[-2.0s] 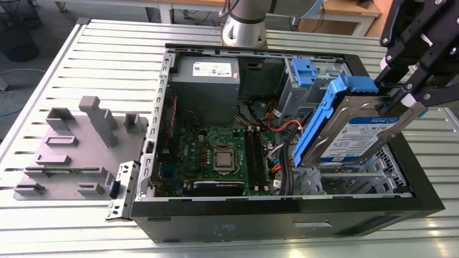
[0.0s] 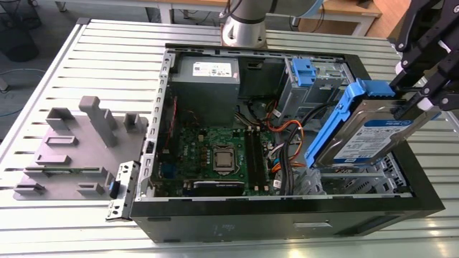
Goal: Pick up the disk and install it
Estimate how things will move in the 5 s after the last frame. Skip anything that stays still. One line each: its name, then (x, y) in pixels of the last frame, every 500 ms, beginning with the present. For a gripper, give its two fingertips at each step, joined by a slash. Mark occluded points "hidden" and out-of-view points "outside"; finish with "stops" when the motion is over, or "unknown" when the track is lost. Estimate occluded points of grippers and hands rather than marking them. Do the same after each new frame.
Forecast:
hard disk in blue caddy: (372, 126) (379, 128) (383, 129) (384, 131) (384, 131) (384, 132) (383, 132) stops
black two-finger gripper: (397, 116)/(389, 97) (406, 118)/(397, 99) (411, 120)/(403, 101) (412, 122)/(403, 103) (411, 123)/(402, 105) (410, 124)/(401, 105) (409, 125)/(401, 106) (408, 125)/(399, 106) (407, 126)/(398, 107) stops

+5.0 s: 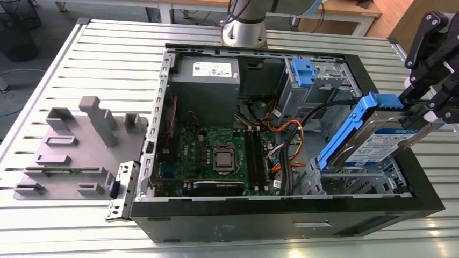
hard disk in blue caddy: (380, 134) (378, 135) (374, 138) (369, 141) (366, 144) (362, 146) (359, 148) (355, 151) (352, 153) (349, 156) (347, 157)
black two-finger gripper: (404, 127)/(396, 108) (401, 129)/(393, 111) (396, 133)/(388, 115) (392, 137)/(383, 120) (386, 141)/(378, 124) (382, 145)/(374, 128) (378, 148)/(370, 132) (374, 152)/(366, 135) (370, 155)/(363, 139) (366, 158)/(359, 143) (363, 161)/(356, 146)

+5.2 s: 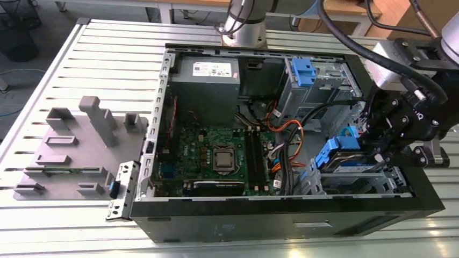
hard disk in blue caddy: (346, 158) (343, 159) (342, 161) (337, 167) stops

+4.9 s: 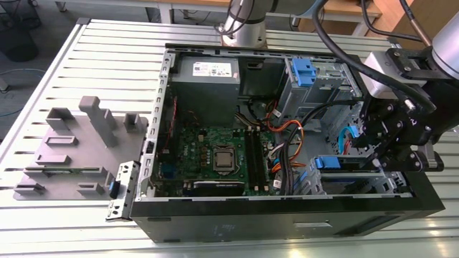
black two-finger gripper: (361, 168)/(354, 145) (362, 168)/(355, 144) (362, 167)/(355, 144) (362, 166)/(355, 143) (363, 164)/(355, 142) (363, 163)/(355, 141) (362, 161)/(354, 140) (361, 159)/(353, 138) (360, 158)/(353, 137) stops

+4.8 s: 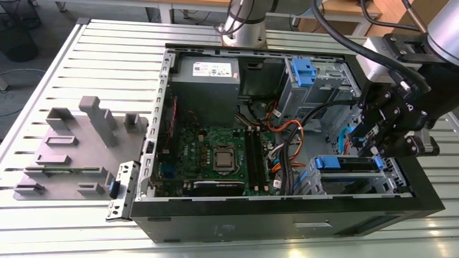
black two-finger gripper: (359, 156)/(351, 135) (357, 157)/(350, 137) (356, 158)/(349, 138) (356, 158)/(349, 138) (354, 153)/(351, 143) (353, 150)/(351, 145) (353, 151)/(351, 146) (353, 152)/(351, 148) (352, 155)/(350, 150) stops

